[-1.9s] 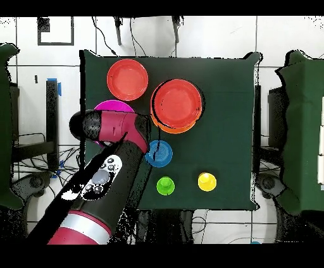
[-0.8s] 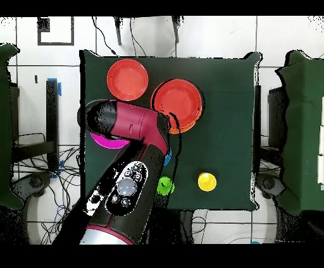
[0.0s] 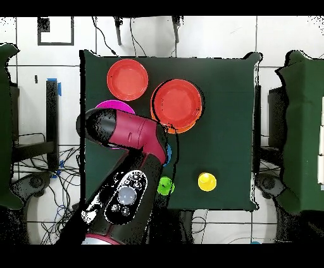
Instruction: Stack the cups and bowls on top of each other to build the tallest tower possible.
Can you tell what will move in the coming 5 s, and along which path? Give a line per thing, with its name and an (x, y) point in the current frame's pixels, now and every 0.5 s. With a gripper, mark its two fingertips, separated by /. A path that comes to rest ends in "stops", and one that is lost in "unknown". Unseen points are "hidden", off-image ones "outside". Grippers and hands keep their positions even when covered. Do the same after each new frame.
gripper: (132, 126)/(141, 133) (129, 141)/(138, 147) (126, 148)/(134, 154) (128, 147)/(136, 153) (132, 149)/(140, 154) (133, 152)/(140, 157) (133, 152)/(140, 158) (133, 152)/(141, 158) (137, 151)/(144, 157) (139, 151)/(146, 157) (139, 153)/(147, 158)

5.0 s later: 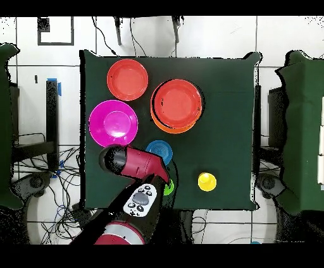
blue cup: (159, 153) (159, 153) (159, 153) (159, 153) (159, 153) (159, 153) (158, 155) (159, 159) (161, 167) stops
gripper: (139, 153)/(147, 158) (140, 155)/(147, 161) (140, 155)/(148, 161) (141, 153)/(148, 159) (141, 154)/(148, 159) (143, 157)/(150, 162) (144, 160)/(151, 165) (146, 161)/(153, 166) (149, 164)/(150, 164) stops

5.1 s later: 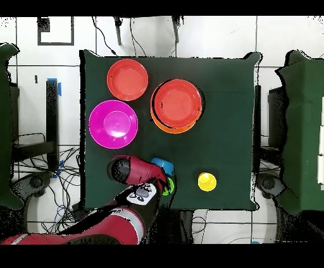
blue cup: (161, 168) (157, 170) (155, 171) (152, 172) (142, 176) (137, 181) (133, 186) (130, 187) (131, 186) (138, 181) hidden
gripper: (149, 166)/(149, 166) (146, 169)/(146, 169) (143, 170)/(143, 170) (140, 171)/(140, 171) (131, 174)/(131, 174) (124, 179)/(124, 179) (120, 185)/(120, 185) (116, 186)/(116, 186) (116, 185)/(116, 185) (120, 179)/(120, 179) (130, 168)/(130, 168)

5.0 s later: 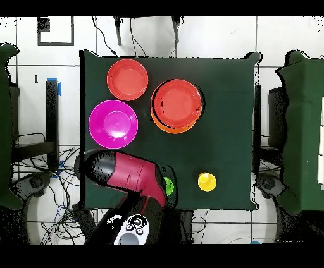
red bowl: (178, 103) (178, 103) (178, 103) (178, 103) (178, 103) (178, 103) (178, 103) (178, 95) (176, 65) (172, 65) (171, 65)
narrow red cup: hidden hidden hidden hidden hidden hidden hidden hidden (180, 86) (182, 93) (182, 95)
wide red cup: hidden hidden hidden hidden hidden hidden hidden hidden (177, 96) (178, 101) (178, 103)
gripper: (130, 168)/(130, 168) (140, 160)/(140, 160) (149, 156)/(149, 156) (152, 153)/(152, 153) (154, 151)/(154, 151) (160, 144)/(160, 144) (169, 137)/(169, 137) (176, 130)/(176, 130) (180, 124)/(180, 124) (174, 132)/(174, 132) (173, 135)/(173, 135)

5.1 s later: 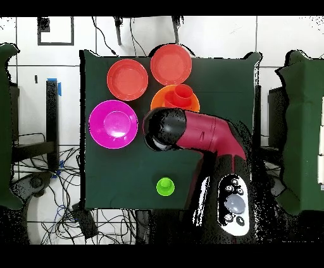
blue cup: hidden (194, 132) (205, 126) (213, 124) (216, 120) (219, 114) (223, 108) (226, 104) (228, 102) stops
gripper: (173, 135)/(173, 135) (174, 133)/(174, 133) (186, 125)/(186, 125) (195, 123)/(195, 123) (198, 120)/(198, 120) (200, 115)/(200, 115) (205, 112)/(205, 112) (211, 107)/(211, 107) (209, 103)/(217, 107) (209, 103)/(217, 107) (205, 99)/(214, 102)

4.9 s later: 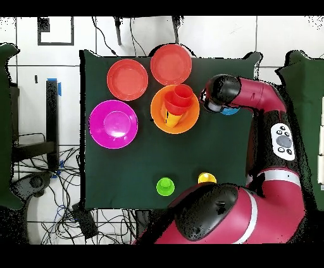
gripper: (206, 100)/(215, 104) (201, 94)/(211, 98) (200, 87)/(210, 91) (197, 81)/(207, 84) (187, 77)/(197, 81) (183, 78)/(193, 82) (182, 84)/(191, 87) (181, 88)/(190, 92) (182, 89)/(191, 92) (180, 90)/(190, 93) (178, 90)/(187, 94)

